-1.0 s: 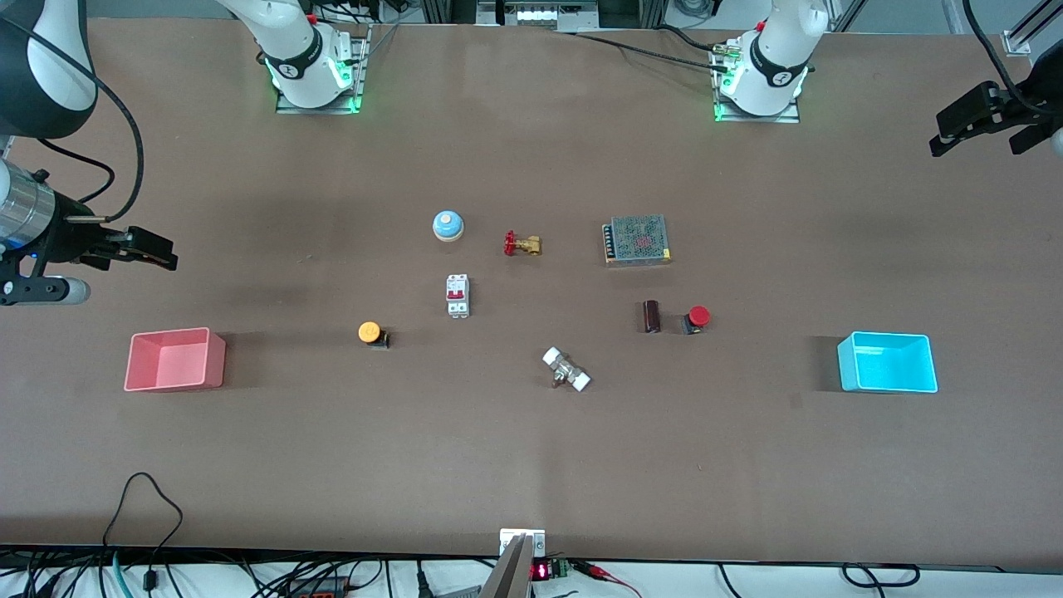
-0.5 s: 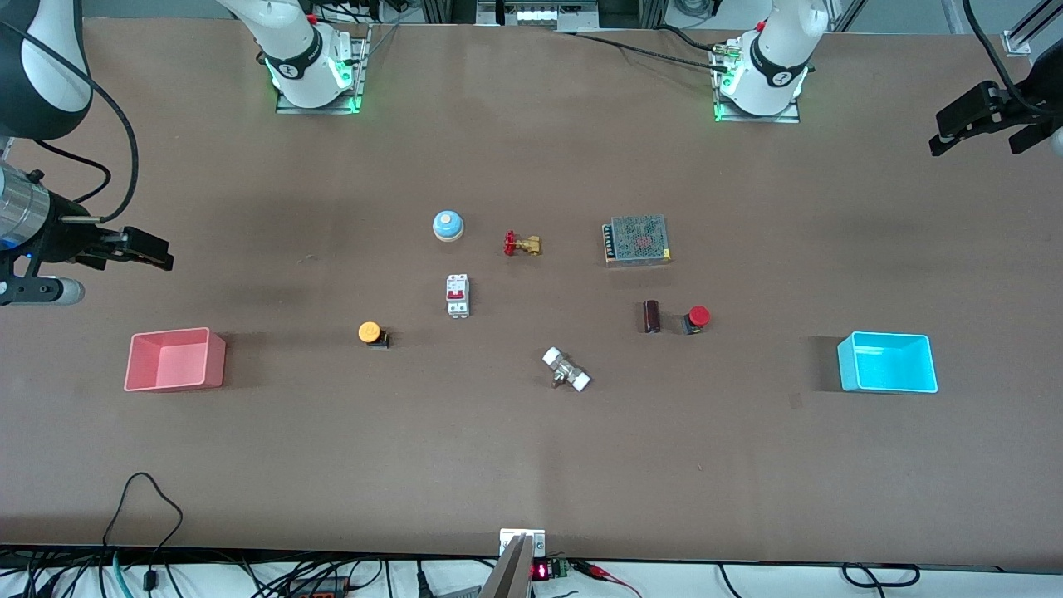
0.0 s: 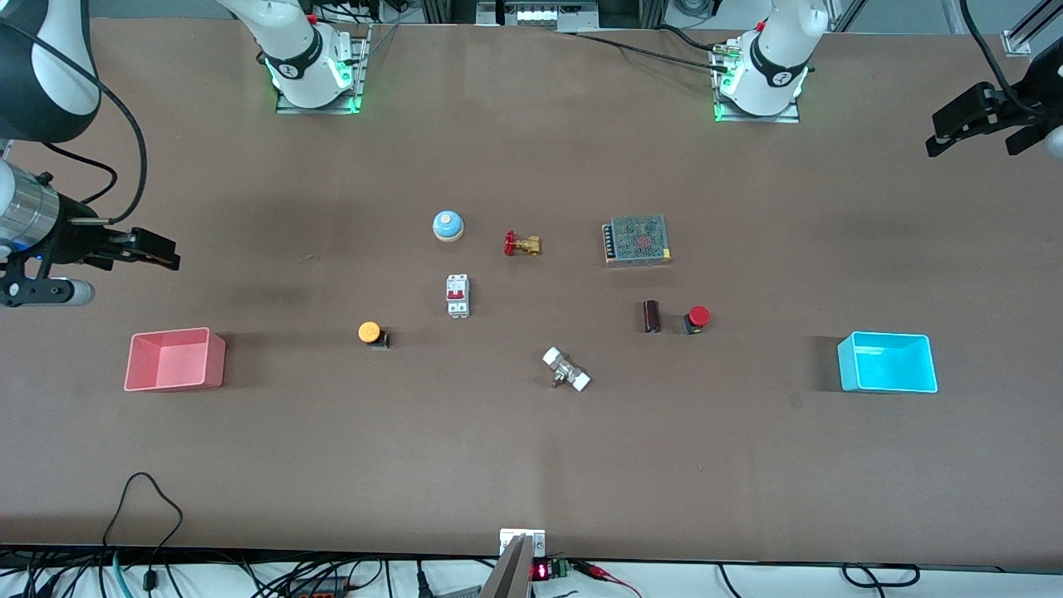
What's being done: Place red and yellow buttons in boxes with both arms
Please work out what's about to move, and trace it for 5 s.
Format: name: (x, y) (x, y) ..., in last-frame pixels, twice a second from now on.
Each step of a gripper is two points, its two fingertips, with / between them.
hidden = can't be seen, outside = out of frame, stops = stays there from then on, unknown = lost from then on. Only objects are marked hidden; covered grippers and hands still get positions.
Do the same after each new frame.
yellow push button: (374, 334) (374, 334) (374, 334) (374, 334) (374, 334) (374, 334) (374, 334) (374, 334) (374, 334) (364, 337) (257, 348)
red push button: (696, 319) (696, 319) (696, 319) (696, 319) (696, 319) (696, 319) (696, 320) (699, 328) (789, 340) (895, 340) (890, 354)
robot's left gripper: (930, 151)/(1005, 149) (907, 172)/(978, 172) (832, 264)/(893, 266) (734, 333)/(784, 325) (681, 326)/(724, 318) (673, 323)/(714, 315) (673, 326)/(710, 319) (687, 333)/(703, 330) (782, 347)/(800, 345) (886, 346)/(905, 347) (879, 361)/(896, 363)
robot's right gripper: (114, 265)/(174, 265) (158, 284)/(216, 282) (247, 324)/(298, 319) (305, 343)/(353, 341) (329, 345)/(375, 342) (347, 345)/(392, 342) (352, 342)/(396, 338) (354, 338)/(394, 335) (365, 336)/(386, 335) (354, 343)/(374, 343) (244, 350)/(267, 353)

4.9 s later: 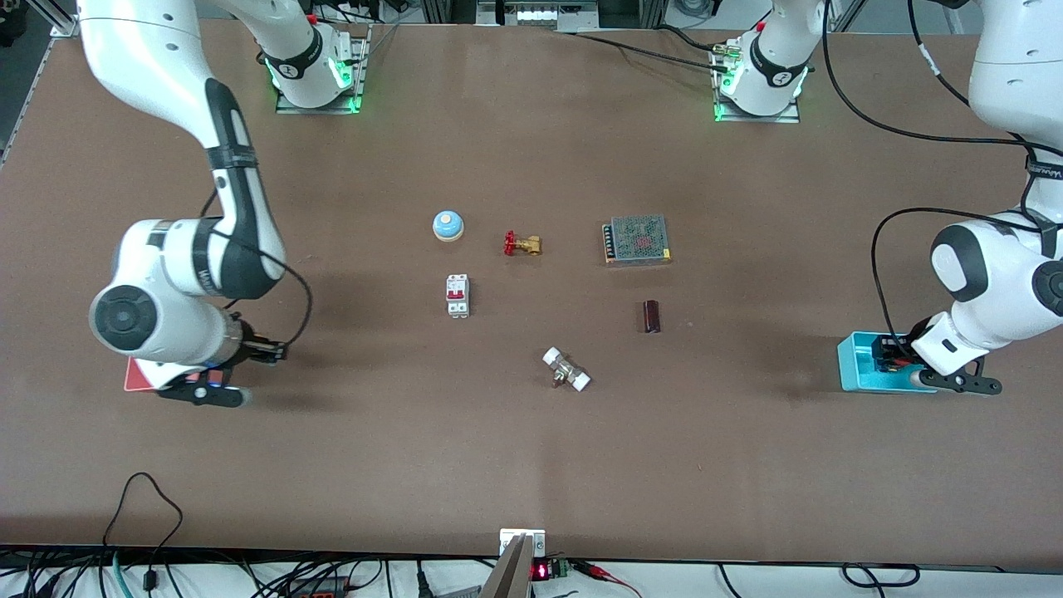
yellow push button: (267, 349) (178, 346) (171, 352) (176, 355) stops
robot's left gripper: (879, 361)/(897, 363) (873, 361)/(890, 363) (871, 367)/(890, 369) (870, 366)/(914, 371) (910, 354)/(958, 360) (890, 312)/(941, 316) (851, 277)/(908, 279) (838, 274)/(898, 275) (851, 255)/(913, 256) (880, 228)/(946, 226) (898, 191)/(967, 188)
robot's right gripper: (255, 349)/(278, 353) (165, 347)/(188, 348) (159, 352)/(181, 352) (164, 358)/(187, 357) (175, 362)/(197, 360) (147, 362)/(194, 360) (112, 345)/(163, 341) (170, 334)/(223, 331) (131, 290)/(187, 286) (87, 271)/(150, 268) (64, 241)/(130, 242)

